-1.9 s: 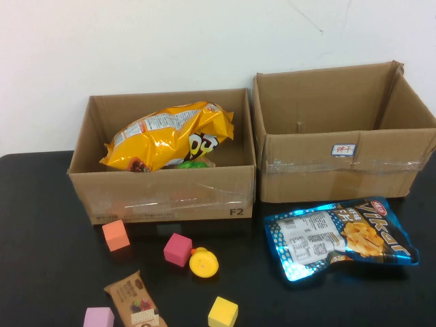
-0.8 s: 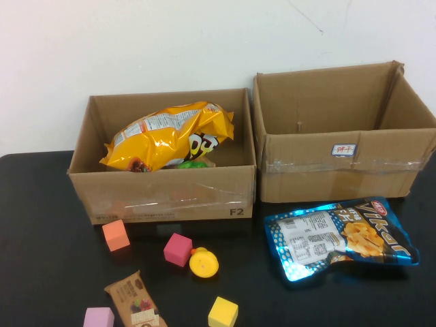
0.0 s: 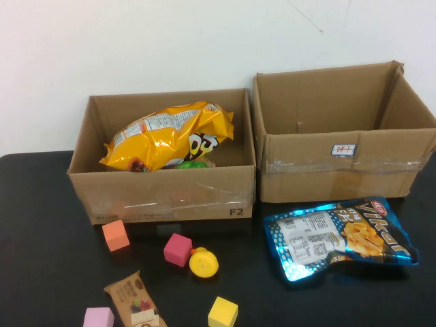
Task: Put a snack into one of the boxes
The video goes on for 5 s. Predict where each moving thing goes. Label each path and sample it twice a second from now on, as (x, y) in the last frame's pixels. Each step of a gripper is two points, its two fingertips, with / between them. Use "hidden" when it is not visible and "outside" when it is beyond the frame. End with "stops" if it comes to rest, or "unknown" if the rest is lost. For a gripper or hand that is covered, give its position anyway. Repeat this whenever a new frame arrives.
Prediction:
small brown snack packet: (138, 308) (138, 308) (138, 308) (138, 308) (138, 309) (139, 309) (143, 310) (147, 311) (149, 312) (148, 313) (172, 271)
robot's left gripper: outside outside outside (48, 309)/(48, 309) (117, 280)/(121, 280) (111, 291)/(155, 289) (115, 312)/(159, 305) (132, 302)/(171, 296) (139, 303)/(168, 304) (140, 307)/(167, 309) (158, 265)/(185, 268)

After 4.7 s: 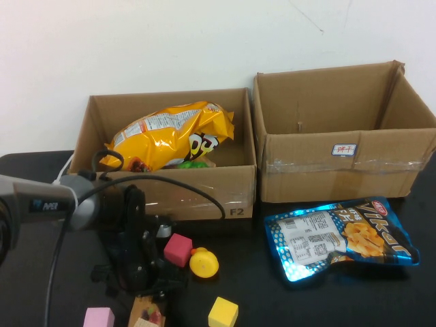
small brown snack packet: (148, 313) (187, 243) (245, 144) (287, 99) (300, 127) hidden hidden hidden hidden hidden hidden
blue Vikar snack bag: (339, 236) (339, 236) (339, 236) (339, 236) (339, 236) (339, 236) (339, 236) (338, 227) (337, 218) (339, 219) (334, 200)
robot's left gripper: (139, 310)/(166, 312) (180, 237)/(206, 240) (236, 130)/(262, 131) (300, 26)/(329, 29) (299, 60)/(334, 72) (276, 26)/(276, 26) (186, 136)/(186, 136) (107, 288)/(108, 288) (77, 291)/(77, 291) (75, 280)/(75, 280) (76, 279)/(76, 279)
robot's right gripper: outside outside outside outside outside outside (372, 318)/(387, 292) (320, 269)/(331, 240) (321, 237)/(324, 231) (322, 218)/(325, 215) (321, 188)/(325, 185)

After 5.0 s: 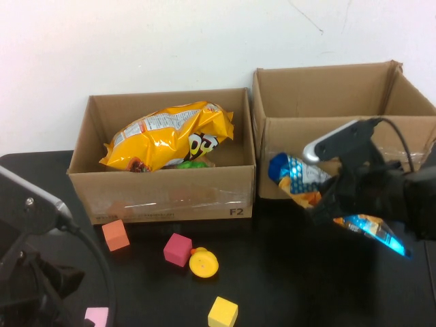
blue Vikar snack bag: (334, 200) (324, 181) (296, 104) (215, 35) (206, 99) stops
cardboard box with white label: (341, 130) (344, 136) stops
robot's left gripper: (76, 279)/(76, 279) (76, 279)/(76, 279) (78, 285)/(78, 285) (74, 290)/(74, 290) (75, 288)/(75, 288) (65, 227)/(65, 227) (49, 196)/(49, 196) (63, 201)/(63, 201) (52, 228)/(52, 228) (57, 233)/(57, 233) (53, 253)/(53, 253)
robot's right gripper: (321, 188)/(325, 185) (318, 163)/(322, 161) (298, 101)/(302, 99) (205, 17)/(209, 13) (145, 57)/(162, 39) outside outside (350, 203)/(350, 203) (301, 317)/(301, 317) outside outside

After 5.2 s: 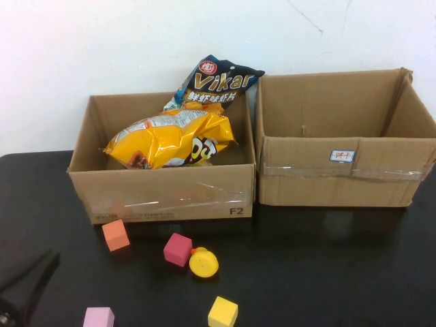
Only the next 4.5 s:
robot's left gripper: (53, 256)/(53, 256) (77, 256)/(77, 256) (73, 267)/(73, 267) outside outside stops

